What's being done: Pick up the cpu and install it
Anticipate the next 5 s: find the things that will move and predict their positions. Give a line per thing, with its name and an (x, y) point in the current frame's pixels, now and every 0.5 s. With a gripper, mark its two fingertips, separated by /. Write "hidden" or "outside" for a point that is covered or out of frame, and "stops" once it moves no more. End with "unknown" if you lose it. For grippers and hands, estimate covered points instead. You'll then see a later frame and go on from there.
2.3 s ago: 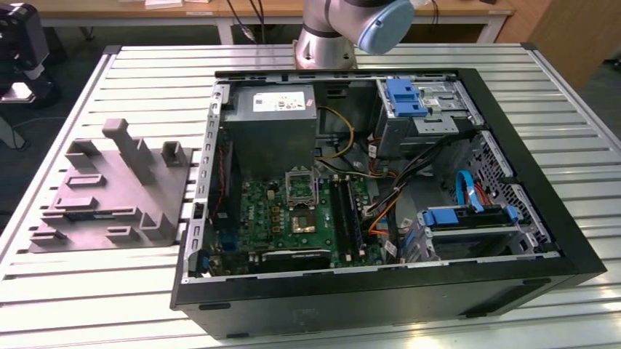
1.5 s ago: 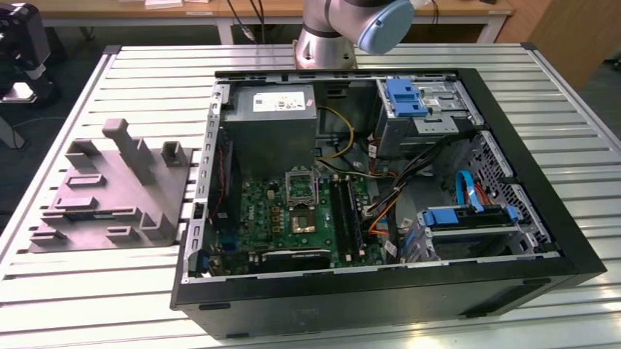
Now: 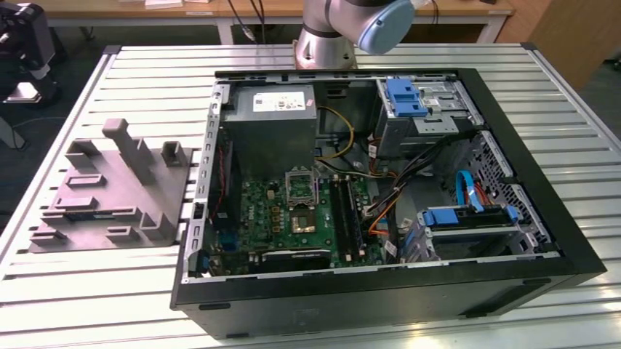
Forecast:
silver square CPU: (23, 93) (25, 93) (27, 93) (28, 93) (30, 93) (31, 93) (33, 93) (34, 93) stops
gripper: (52, 100)/(21, 102) (54, 100)/(22, 101) (55, 100)/(24, 101) (56, 100)/(25, 101) (57, 100)/(26, 101) (58, 100)/(27, 101) (60, 100)/(29, 101) (61, 100)/(30, 101) stops

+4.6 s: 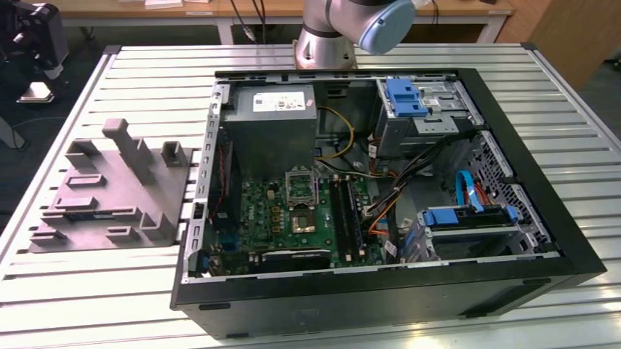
silver square CPU: (37, 93) (38, 93) (39, 93) (40, 93) (41, 93) (45, 93) (49, 93) (52, 93) stops
gripper: (64, 100)/(33, 101) (65, 100)/(34, 101) (66, 100)/(35, 101) (66, 100)/(35, 101) (68, 100)/(37, 101) (72, 100)/(41, 101) (76, 99)/(45, 100) (78, 99)/(47, 100) stops

